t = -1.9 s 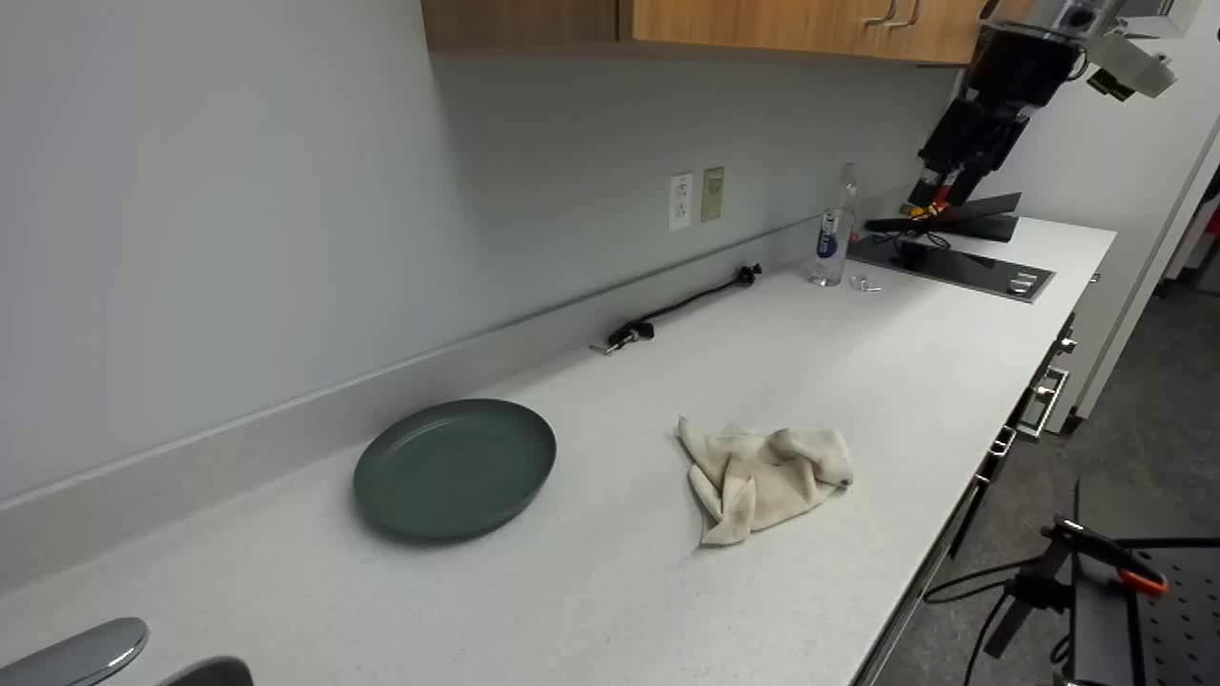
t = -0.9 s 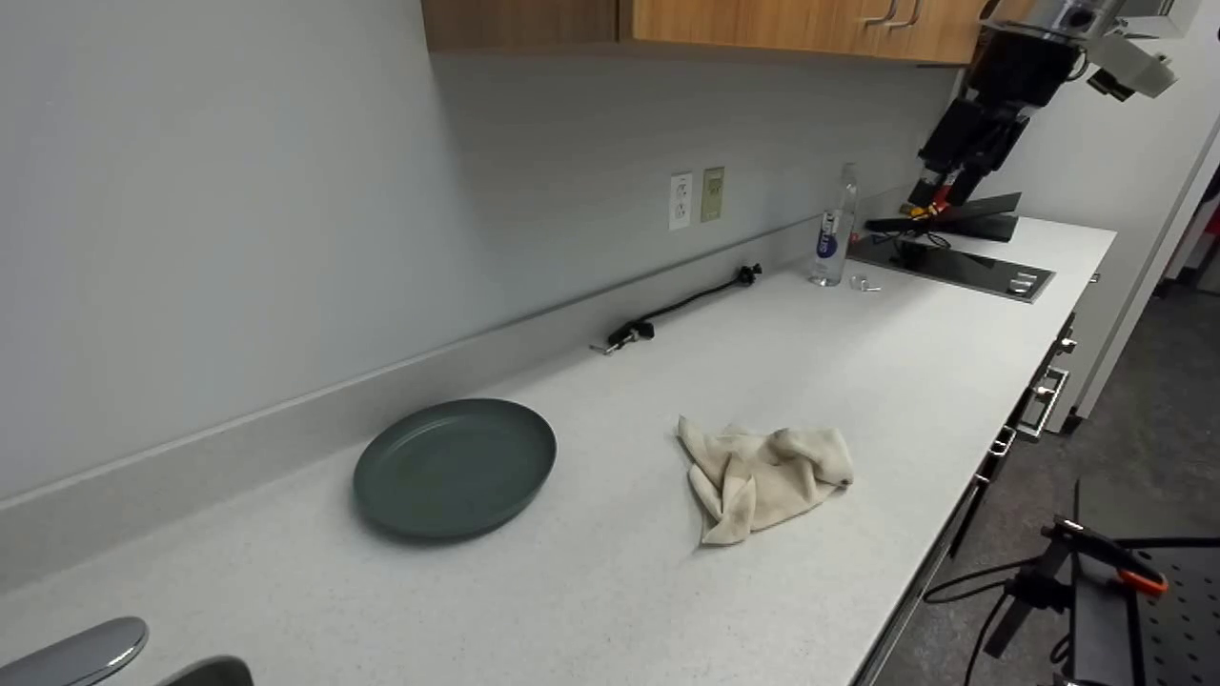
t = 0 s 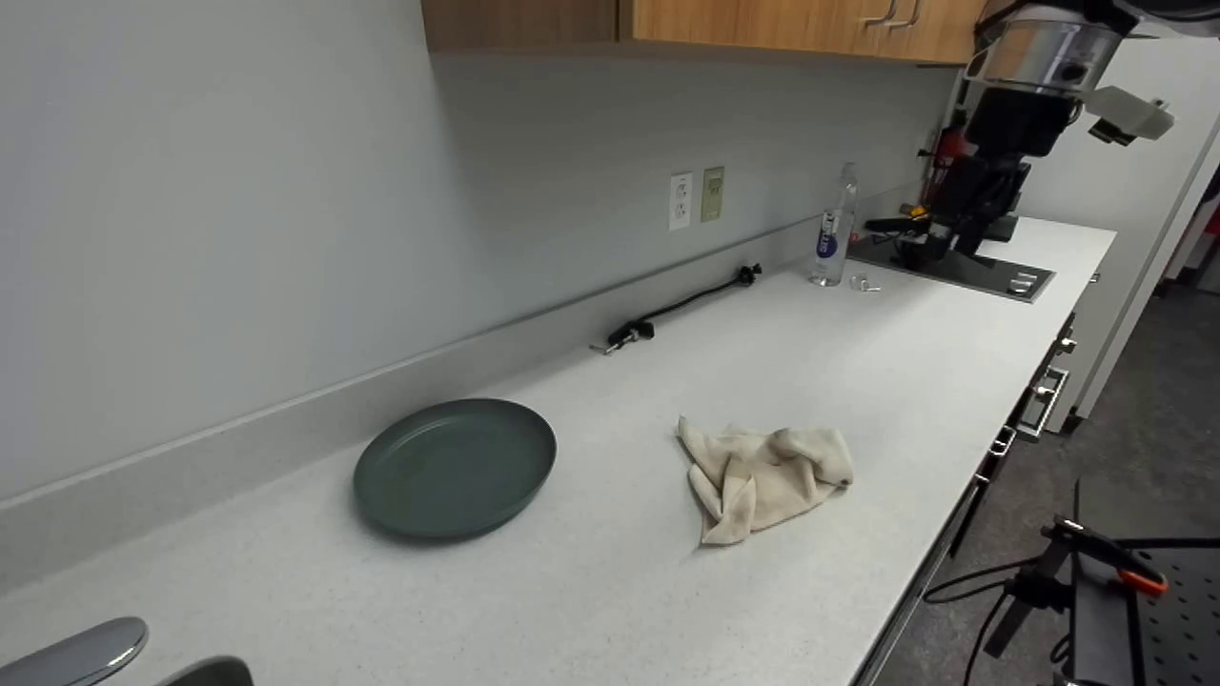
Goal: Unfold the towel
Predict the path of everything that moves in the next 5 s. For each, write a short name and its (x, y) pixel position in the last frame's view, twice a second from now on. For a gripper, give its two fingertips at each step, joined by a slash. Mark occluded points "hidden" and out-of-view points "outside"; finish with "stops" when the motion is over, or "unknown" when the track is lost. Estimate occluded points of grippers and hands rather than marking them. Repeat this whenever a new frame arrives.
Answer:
gripper: (964, 252)/(933, 258) (968, 301)/(941, 313) (969, 301)/(941, 312) (952, 317)/(927, 333) (872, 365)/(845, 387) (827, 399)/(794, 419) (826, 399)/(793, 419) (786, 375)/(750, 392) (747, 385)/(707, 401) (719, 389)/(678, 401) (719, 398)/(680, 406)

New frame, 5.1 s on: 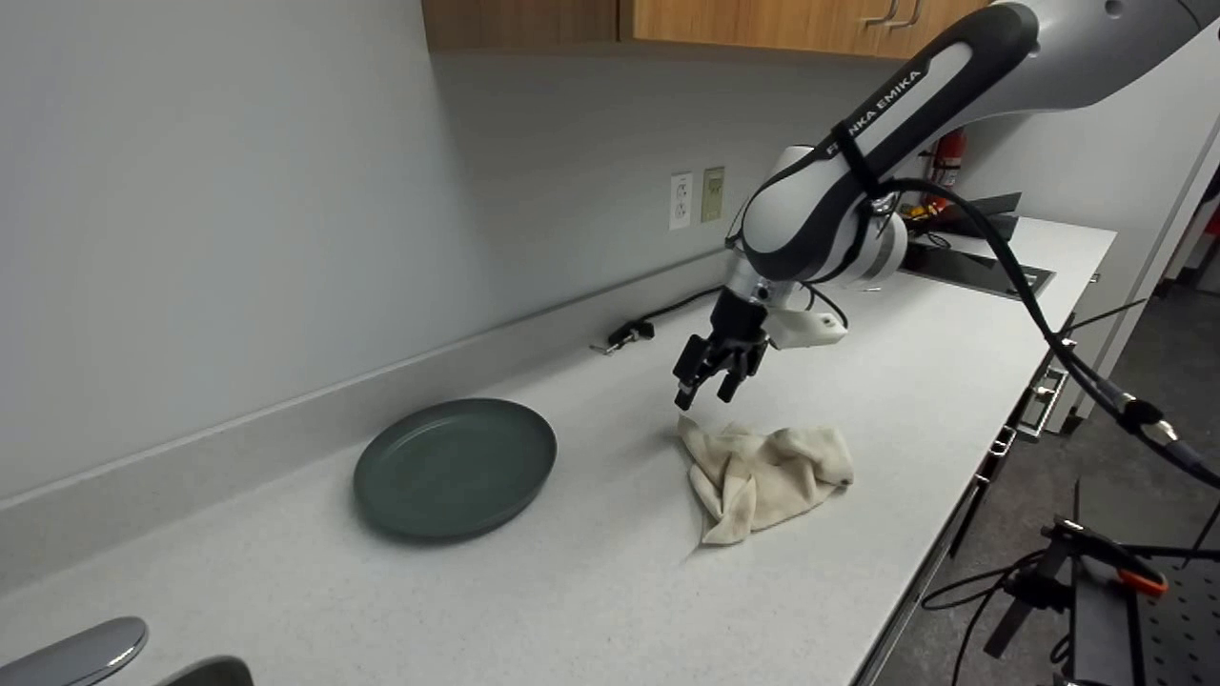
beige towel: (761, 476) (761, 476) (761, 476) (761, 476) (761, 476) (761, 476) (756, 477) (719, 468) (616, 463) (582, 497) (608, 471)
gripper: (723, 399)/(684, 407) (723, 418)/(686, 428) (708, 419)/(672, 431) (700, 425)/(665, 439) (700, 432)/(665, 445) (688, 440)/(668, 448) (677, 442)/(676, 442) (627, 414)/(627, 414) (565, 403)/(564, 403) (542, 392)/(542, 392) (631, 367)/(630, 367)

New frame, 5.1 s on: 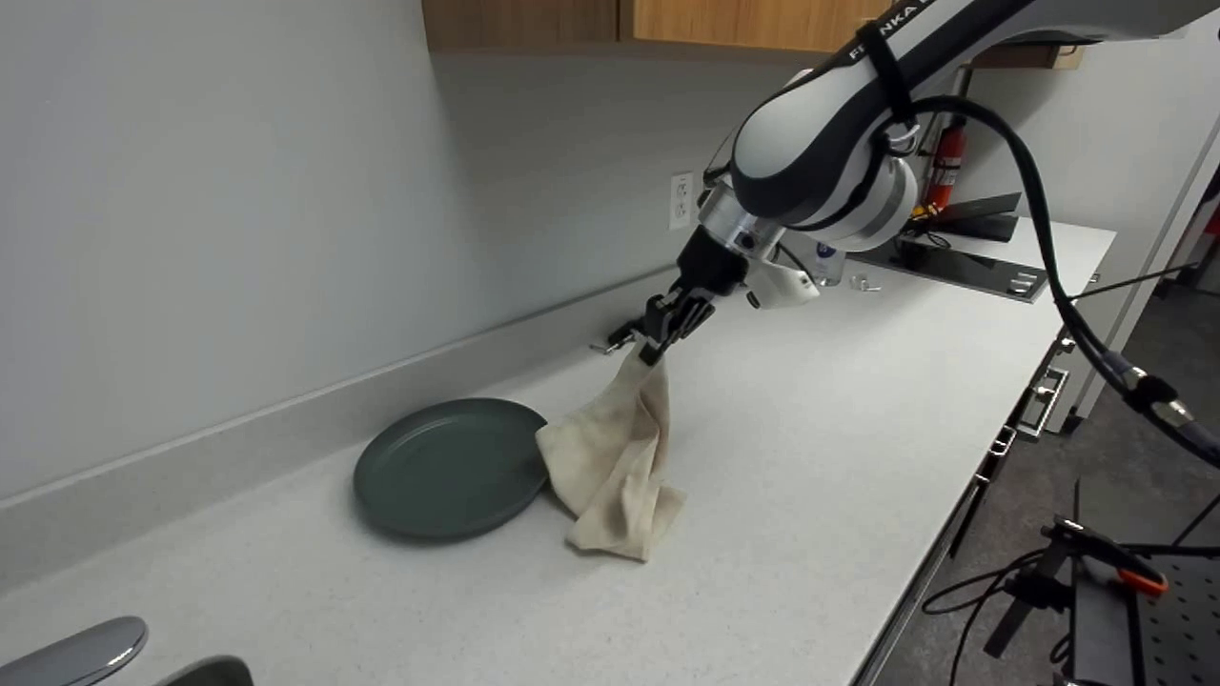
beige towel: (616, 463) (644, 429) (698, 408) stops
gripper: (647, 361)/(647, 361) (691, 332)/(690, 332) (754, 340)/(752, 340) (758, 349)/(729, 351) (742, 373)/(692, 376) (735, 381)/(684, 382) (736, 393)/(684, 393) (755, 428)/(701, 416) (746, 443)/(692, 425) (728, 451)/(678, 431) (714, 448)/(685, 436)

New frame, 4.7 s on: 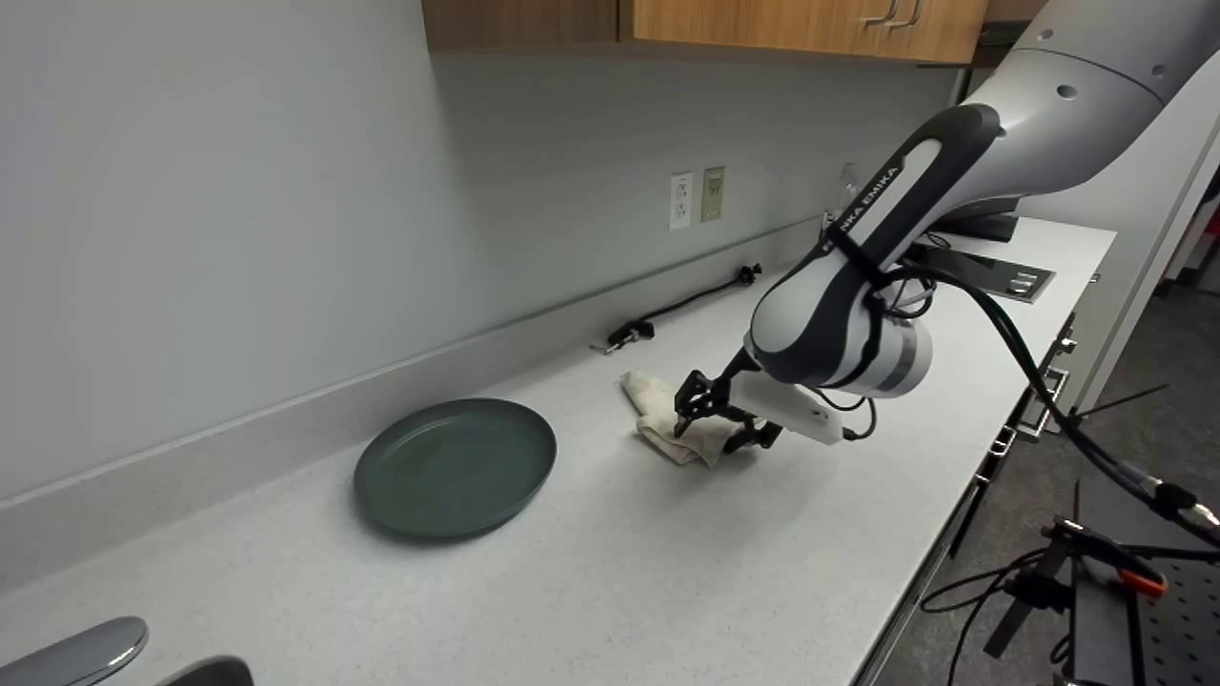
gripper: (724, 452)/(678, 433) (706, 441)/(690, 435) (708, 438)/(682, 428) (719, 435)/(673, 420) (700, 437)/(684, 432) (694, 435)/(691, 434) (705, 412)/(702, 412) (749, 411)/(719, 407) (767, 415)/(713, 407) (744, 439)/(687, 426) (733, 440)/(678, 423)

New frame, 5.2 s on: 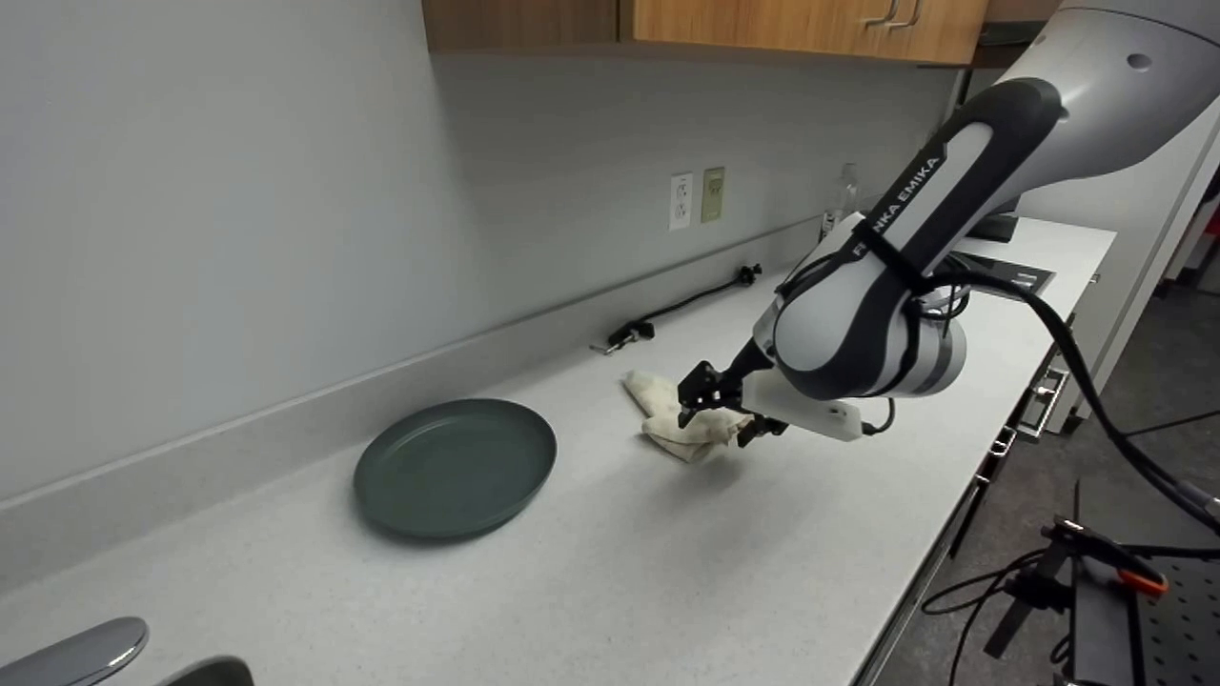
beige towel: (701, 414) (701, 414) (701, 414) (701, 414) (701, 414) (701, 414) (701, 413) (703, 410) (708, 407) (713, 412) (728, 415)
gripper: (736, 441)/(682, 423) (728, 443)/(690, 431) (728, 439)/(709, 433) (747, 450)/(697, 435) (740, 453)/(694, 440) (723, 449)/(709, 444) (719, 441)/(718, 441) (710, 396)/(708, 395) (713, 374)/(711, 373) (763, 424)/(762, 424) (796, 459)/(794, 459)

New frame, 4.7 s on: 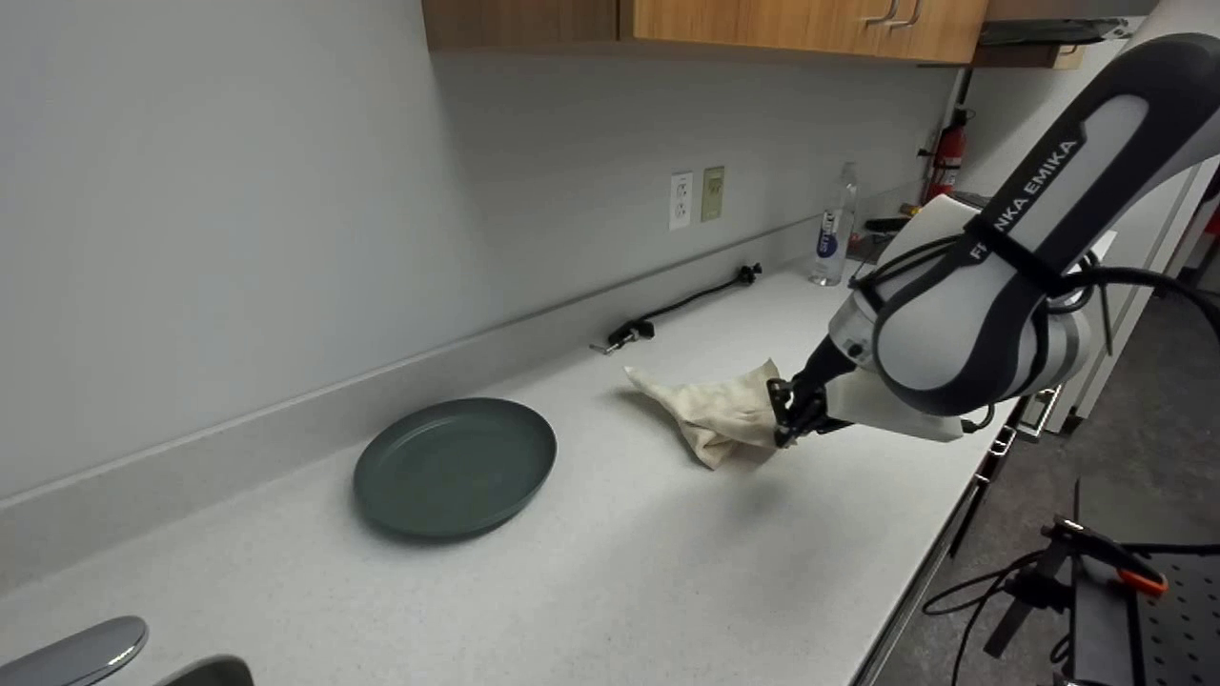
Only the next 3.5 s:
gripper: (780, 442)/(778, 442) (799, 463)/(797, 463) (829, 479)/(794, 476) (844, 464)/(784, 458) (826, 411)/(775, 415) (806, 336)/(765, 349) (806, 299)/(769, 313) (806, 304)/(769, 318)

